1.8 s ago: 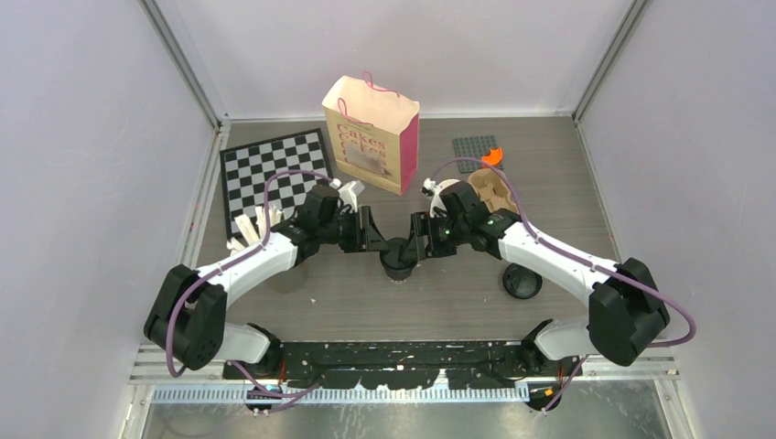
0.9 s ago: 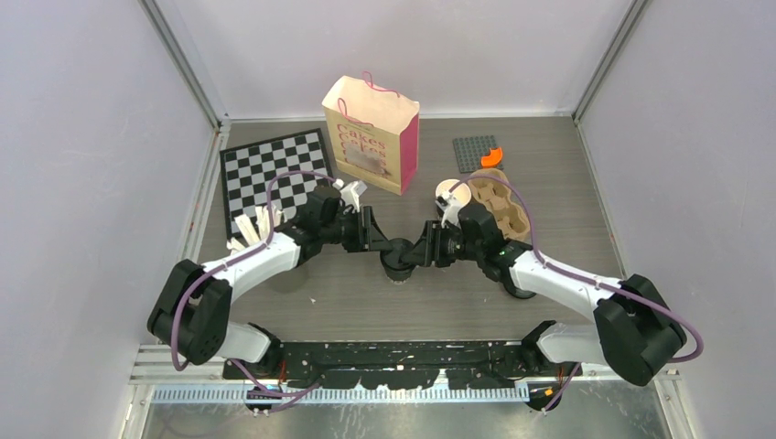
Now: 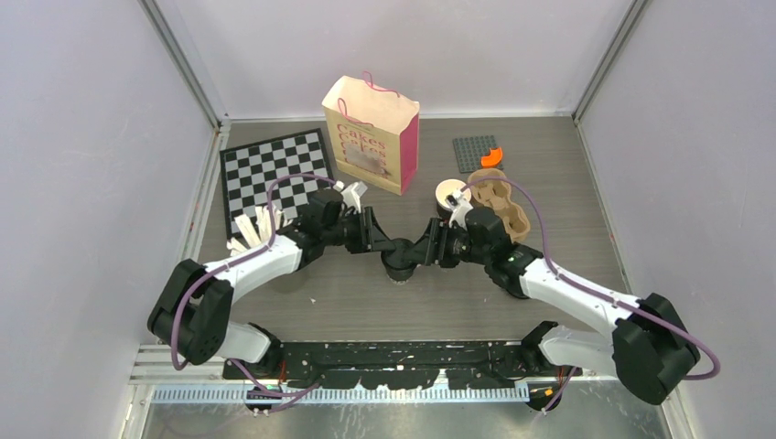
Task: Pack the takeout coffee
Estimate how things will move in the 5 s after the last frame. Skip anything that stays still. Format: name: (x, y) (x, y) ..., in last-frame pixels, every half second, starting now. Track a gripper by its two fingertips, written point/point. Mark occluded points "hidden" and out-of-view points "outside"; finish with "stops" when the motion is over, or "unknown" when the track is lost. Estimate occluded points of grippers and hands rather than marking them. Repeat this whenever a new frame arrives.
robot's left gripper: (386, 247)/(393, 246) (390, 248)/(397, 247) (390, 248)/(397, 247) (390, 247)/(398, 246) (390, 248)/(400, 246) (381, 237)/(397, 238) (359, 231)/(375, 235) (340, 234)/(358, 239) (331, 238)/(350, 243) (325, 242)/(344, 247) (320, 243)/(341, 249)
robot's right gripper: (404, 256)/(419, 257) (407, 264)/(421, 269) (407, 266)/(415, 271) (408, 265)/(414, 269) (418, 257)/(434, 260) (420, 244)/(437, 243) (414, 246)/(428, 243) (415, 244)/(422, 242) (417, 233)/(420, 232) (402, 220)/(414, 218) (380, 242)/(405, 225)

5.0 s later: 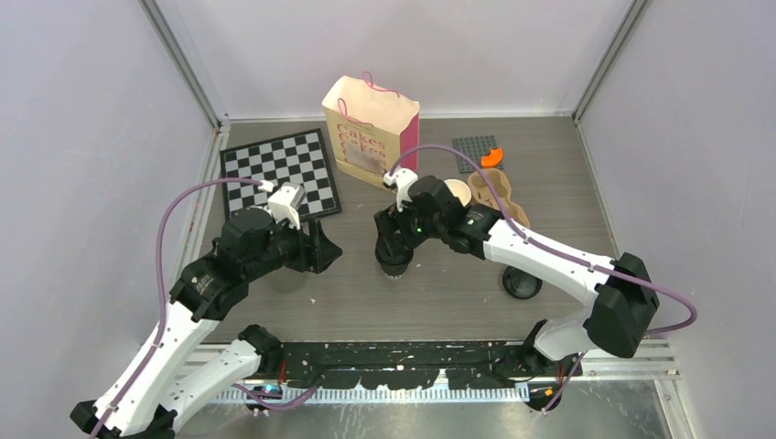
black coffee cup with lid: (393, 256) (392, 256) (390, 256) (392, 256) (392, 256) (392, 252) (394, 246) (401, 216) stops
robot's right gripper: (379, 244)/(404, 226) (382, 252)/(406, 232) (379, 255)/(404, 234) (381, 254)/(406, 232) (381, 254)/(406, 233) (381, 258)/(405, 235) (381, 246)/(404, 227) (388, 211)/(413, 198) (389, 213)/(417, 198) (419, 189)/(445, 184) (435, 196)/(450, 193)

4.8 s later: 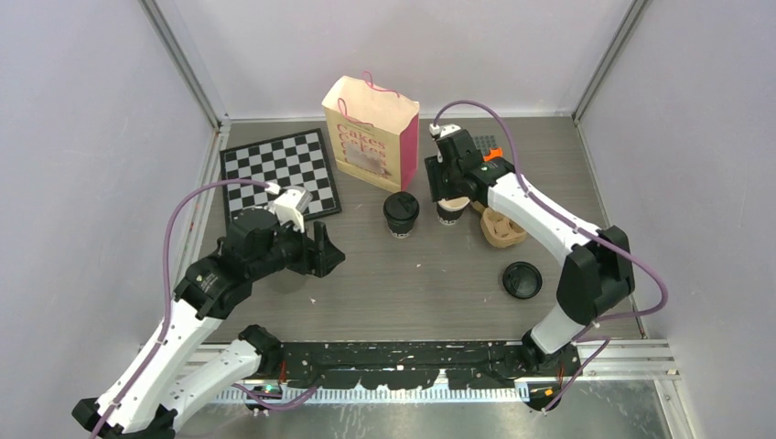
black paper cup with cream interior: (452, 203) (453, 203) (458, 205) (455, 237) (417, 271) stops
robot's left gripper: (321, 246)/(344, 254) (318, 248)/(341, 256) (318, 248)/(341, 256) (315, 248)/(338, 256) (302, 246)/(326, 254) (302, 250)/(326, 258) (330, 237)/(357, 251) (355, 234)/(379, 251) (343, 233)/(370, 252) stops
robot's right gripper: (434, 193)/(451, 189) (436, 200)/(448, 196) (443, 203)/(445, 203) (445, 231)/(447, 230) (408, 272)/(410, 271) (391, 268)/(404, 258) (451, 224)/(474, 224) (496, 248)/(510, 254) (518, 259)/(529, 265) (523, 263)/(533, 270) (513, 270)/(519, 275)

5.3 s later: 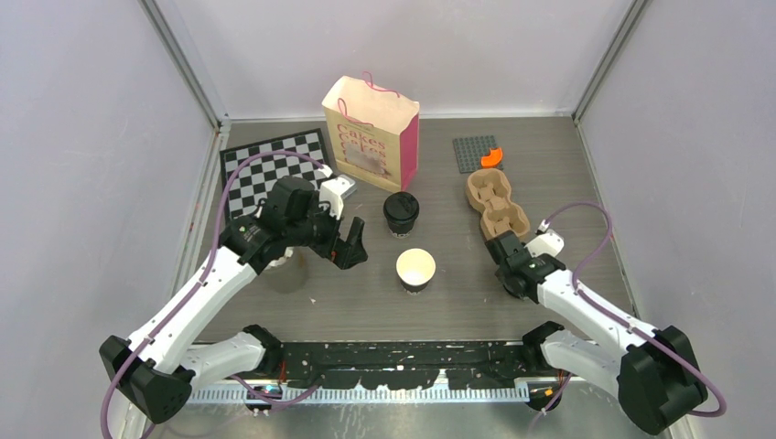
black plastic lid: (519, 280) (518, 280) (517, 280) (517, 280) (517, 277) (519, 269) (495, 260) (447, 256) (468, 258) stops
robot's left gripper: (340, 236)/(367, 255) (340, 236)/(367, 255) (339, 236)/(366, 255) (339, 235)/(366, 255) (339, 235)/(366, 255) (338, 235)/(365, 254) (351, 235)/(373, 255) (372, 218)/(389, 245) (357, 211)/(381, 234) (334, 226)/(358, 258) (328, 230)/(353, 263)
robot's right gripper: (508, 273)/(514, 278) (504, 274)/(512, 279) (499, 271)/(506, 274) (501, 276)/(501, 276) (510, 265)/(510, 265) (523, 251)/(523, 251) (501, 231)/(501, 231) (444, 218)/(444, 218) (456, 241)/(474, 244) (450, 250)/(480, 250) (454, 255)/(485, 255)

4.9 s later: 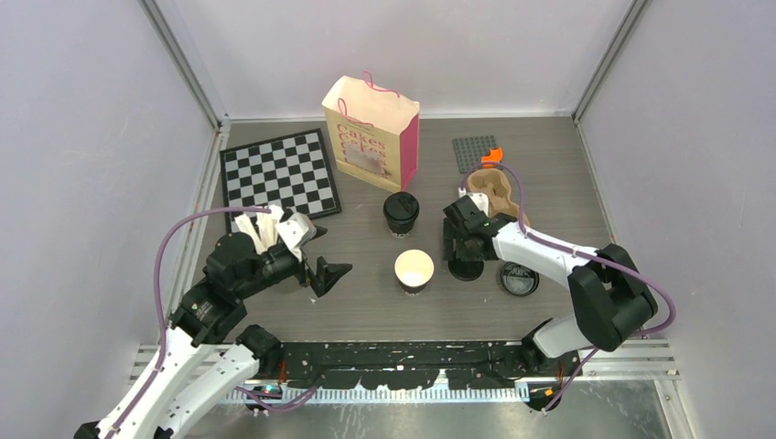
black plastic lid: (466, 263) (467, 263) (468, 261) (448, 242) (417, 261) (415, 264) (415, 269) (415, 269) (415, 268) stops
robot's left gripper: (328, 230)/(352, 263) (329, 230)/(353, 263) (330, 231)/(354, 263) (333, 231)/(362, 250) (307, 226)/(340, 246) (306, 231)/(338, 251) (305, 233)/(337, 254) (304, 234)/(336, 255) (304, 235)/(336, 256) stops
robot's right gripper: (453, 255)/(483, 255) (454, 259)/(485, 260) (456, 259)/(484, 260) (434, 236)/(465, 232) (406, 262)/(436, 251) (398, 262)/(427, 251) (399, 270)/(428, 257) (399, 270)/(428, 257) (398, 270)/(427, 257) stops

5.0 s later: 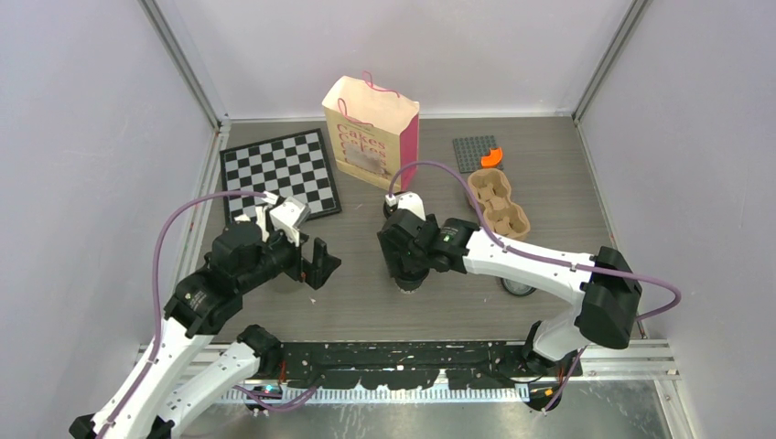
robot's left gripper: (310, 238)/(341, 258) (316, 240)/(347, 259) (328, 240)/(355, 252) (361, 242)/(380, 246) (383, 241)/(398, 243) (389, 256)/(398, 257) (393, 257)/(400, 259) (392, 256)/(405, 259) (394, 260)/(404, 262) (390, 265)/(398, 266) (379, 269)/(393, 270)
robot's right gripper: (393, 266)/(424, 254) (395, 268)/(428, 256) (401, 260)/(430, 250) (424, 246)/(439, 244) (417, 246)/(426, 245) (415, 250)/(422, 249) (416, 251)/(422, 250) (421, 258)/(435, 258) (420, 273)/(429, 274) (418, 271)/(425, 271) (419, 257)/(434, 257)

